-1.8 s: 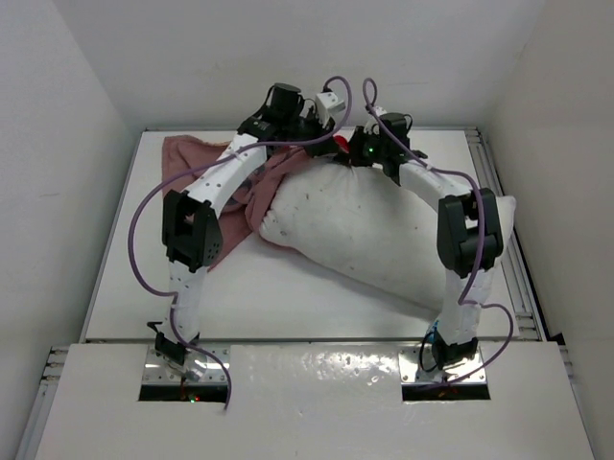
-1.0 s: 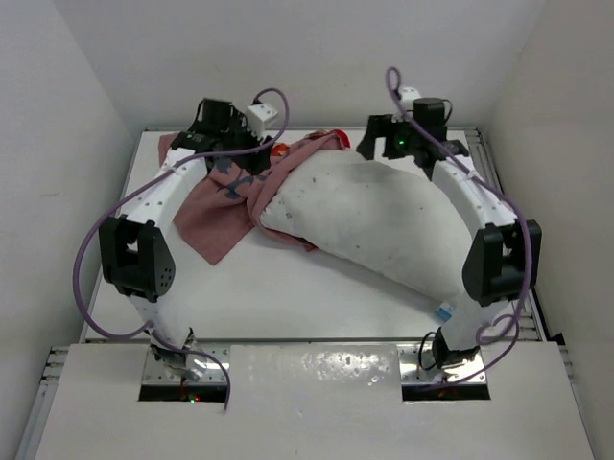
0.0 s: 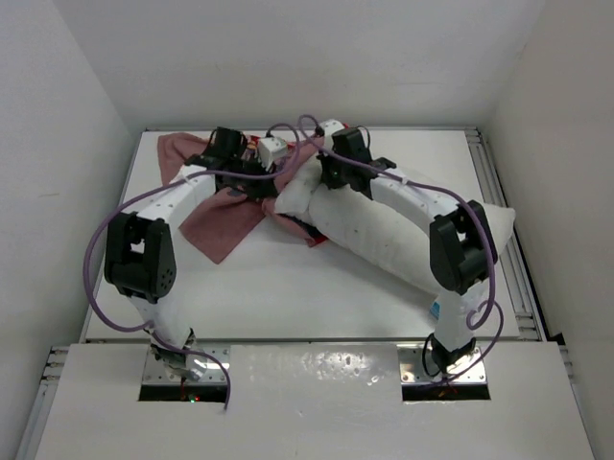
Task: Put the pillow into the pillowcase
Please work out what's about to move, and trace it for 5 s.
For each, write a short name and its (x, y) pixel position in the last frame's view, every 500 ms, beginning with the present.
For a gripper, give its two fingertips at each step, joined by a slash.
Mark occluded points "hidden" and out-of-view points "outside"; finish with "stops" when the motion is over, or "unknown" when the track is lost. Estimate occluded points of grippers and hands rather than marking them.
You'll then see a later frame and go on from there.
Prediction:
white pillow: (390, 217) (391, 205) (386, 204) (383, 216) (379, 222) (379, 239) (379, 243) (375, 236) (378, 222) stops
red and pink printed pillowcase: (230, 189) (232, 191) (231, 201) (230, 204) (226, 206) (222, 217) (223, 219) (231, 204) stops
robot's left gripper: (278, 194)/(279, 195) (295, 176)/(295, 177) (302, 146)/(314, 162) (293, 141)/(308, 158) (300, 148)/(322, 168) (301, 155)/(319, 175) (321, 158)/(322, 159) (346, 144)/(346, 146) (322, 124)/(343, 147) (297, 165)/(302, 171) (281, 179)/(286, 186)
robot's right gripper: (326, 178)/(326, 177) (324, 159)/(325, 159) (306, 177)/(328, 172) (347, 140)/(370, 143) (337, 174)/(354, 175) (343, 193)/(343, 193) (339, 191)/(340, 191) (335, 165)/(336, 165) (347, 149)/(374, 150) (359, 164)/(386, 162) (348, 183)/(376, 175)

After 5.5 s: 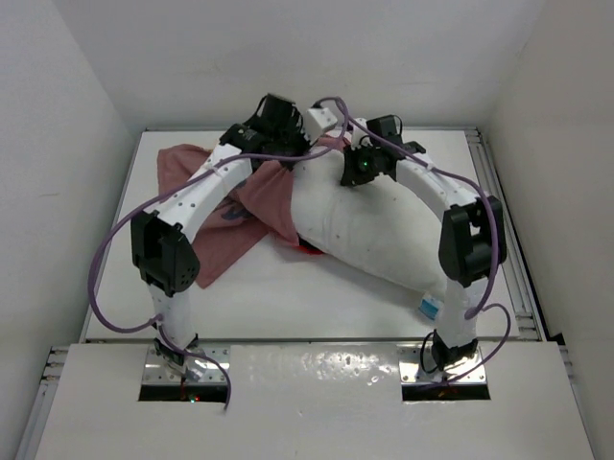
white pillow: (377, 218) (365, 208) (364, 199) (365, 197) (359, 209) (336, 235) (318, 252) (309, 254) (309, 239) (317, 244) (332, 216)
red and pink printed pillowcase: (233, 199) (221, 192) (219, 196) (220, 198) (215, 203) (197, 207) (185, 209) (185, 206) (199, 186) (218, 177) (235, 161)
robot's left gripper: (304, 158)/(305, 159) (334, 161)/(334, 162) (321, 148)/(333, 173) (289, 141)/(305, 160) (295, 124)/(319, 148) (294, 175)/(298, 180) (267, 159)/(284, 182) (275, 173)/(276, 174) (309, 146)/(311, 150) (303, 156)/(304, 158) (330, 163)/(331, 166)
robot's right gripper: (342, 183)/(345, 182) (329, 150)/(330, 150) (329, 155)/(354, 157) (374, 136)/(403, 140) (387, 164)/(412, 168) (343, 206)/(365, 197) (317, 170)/(336, 166) (295, 209)/(299, 208) (300, 165)/(300, 165) (317, 180)/(317, 180) (335, 138)/(335, 138)

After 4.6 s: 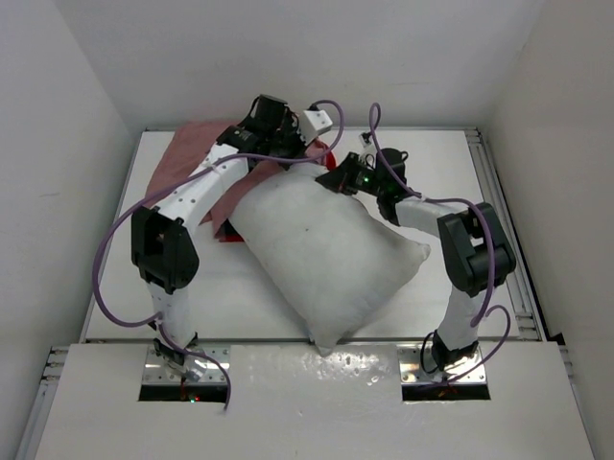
white pillow: (319, 244) (334, 216) (345, 214) (347, 215) (338, 213) (345, 177) (334, 187) (331, 199) (330, 206) (325, 208) (332, 192)
red and pink printed pillowcase: (221, 175) (236, 161) (245, 159) (249, 158) (249, 163) (234, 155) (221, 170) (211, 185) (206, 190) (205, 190) (218, 186)
robot's left gripper: (303, 156)/(304, 158) (331, 161)/(334, 172) (280, 176)/(281, 178) (237, 210)/(264, 228) (255, 228)/(256, 229) (298, 176)/(299, 178) (323, 161)/(323, 163) (306, 162)/(307, 164) (276, 144)/(297, 164) (294, 143)/(296, 144) (333, 136)/(334, 137)
robot's right gripper: (317, 179)/(317, 180) (342, 138)/(342, 139) (380, 160)/(394, 166) (318, 194)/(344, 173) (317, 201)/(317, 200) (332, 136)/(333, 136) (316, 146)/(317, 147) (335, 159)/(342, 158) (330, 161)/(357, 163) (326, 175)/(326, 175) (324, 145)/(325, 145)

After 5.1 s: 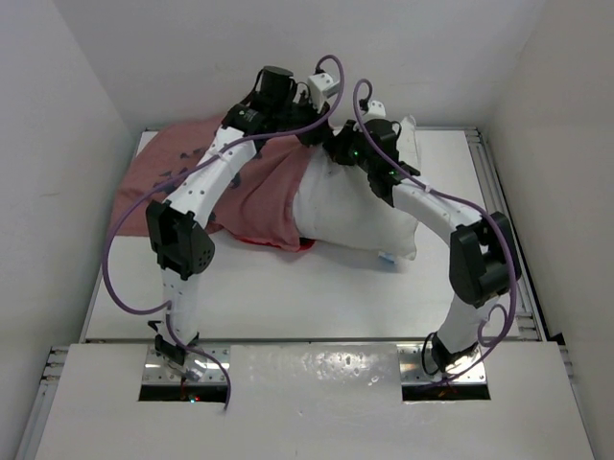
white pillow: (334, 189) (344, 202) (346, 205) (325, 213) (313, 212) (313, 212) (313, 210) (307, 211) (302, 209) (301, 210) (302, 190)
red and pink printed pillowcase: (221, 185) (226, 191) (226, 191) (222, 186) (226, 178) (224, 172) (222, 166) (221, 164) (221, 163) (220, 162) (215, 159)
robot's left gripper: (336, 136)/(337, 138) (337, 138)/(338, 139) (335, 140)/(337, 142) (329, 138)/(330, 139) (344, 149)/(344, 150) (317, 151)/(330, 173) (258, 193)/(275, 218) (256, 215)/(257, 216) (250, 210)/(256, 224) (237, 229)/(240, 236) (279, 179)/(280, 182)
robot's right gripper: (325, 144)/(325, 144) (356, 142)/(380, 153) (386, 158)/(412, 168) (328, 197)/(329, 197) (327, 164)/(327, 164) (343, 163)/(368, 169) (323, 186)/(350, 176) (300, 206)/(324, 193) (304, 195)/(304, 195) (303, 197)/(304, 197) (299, 160)/(300, 160)

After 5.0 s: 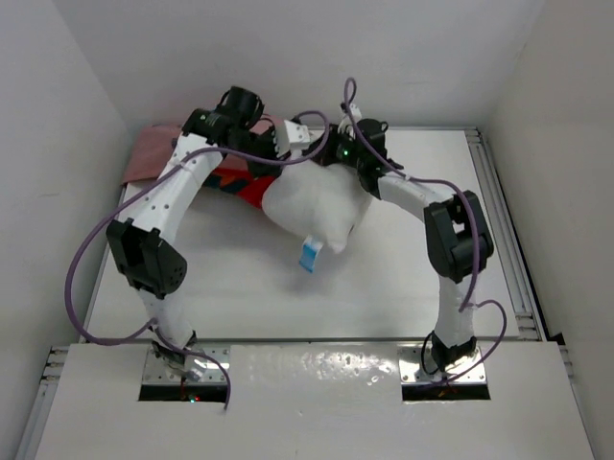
white pillow: (302, 188) (306, 179) (288, 215) (292, 217) (284, 225) (292, 209) (308, 190) (327, 185) (332, 218) (329, 218) (326, 217)
red and pink printed pillowcase: (214, 158) (211, 171) (203, 184) (200, 182) (200, 180) (213, 175) (246, 157) (292, 131) (305, 144) (310, 144) (312, 144)
robot's left gripper: (283, 174)/(284, 177) (322, 166)/(323, 168) (316, 152)/(322, 166) (270, 155)/(287, 173) (282, 151)/(284, 153) (305, 142)/(306, 144) (336, 133)/(337, 135) (355, 105)/(356, 107) (324, 181)/(326, 184) (294, 170)/(295, 172) (245, 182)/(265, 195)
robot's right gripper: (299, 152)/(300, 152) (316, 132)/(317, 132) (293, 183)/(308, 181) (319, 161)/(335, 160) (299, 192)/(299, 192) (293, 153)/(293, 153) (318, 137)/(319, 138) (343, 103)/(346, 104) (338, 174)/(364, 172) (373, 180)/(379, 182) (381, 170)/(392, 179)

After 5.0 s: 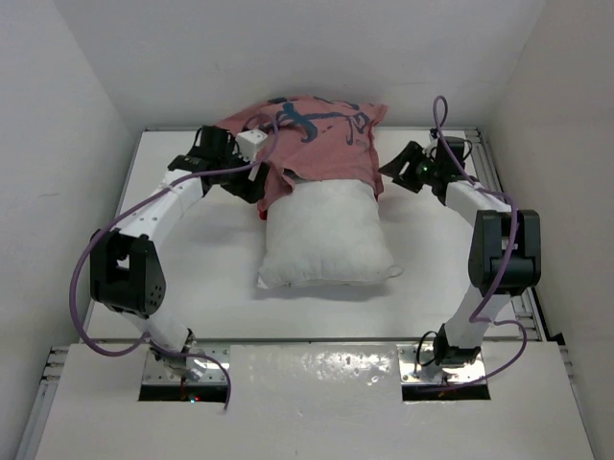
white pillow: (325, 217) (325, 217) (325, 217) (325, 217) (323, 215) (307, 183) (309, 24) (310, 26) (310, 35) (312, 18) (320, 59)
red and pink printed pillowcase: (312, 144) (312, 144) (312, 144) (312, 144) (312, 144) (308, 134) (307, 104) (307, 130) (307, 137) (315, 113) (300, 178)
robot's left gripper: (243, 182)/(265, 196) (244, 204)/(261, 216) (248, 201)/(264, 211) (255, 194)/(265, 202) (270, 209)/(271, 210) (228, 129)/(230, 129) outside outside outside outside (207, 35)/(209, 36)
robot's right gripper: (380, 170)/(392, 179) (370, 184)/(377, 189) (372, 192)/(373, 192) (374, 192)/(375, 192) (378, 193)/(379, 193) (382, 163)/(382, 164) (449, 12)/(449, 12) outside (407, 39)/(407, 39) outside (413, 31)/(413, 32)

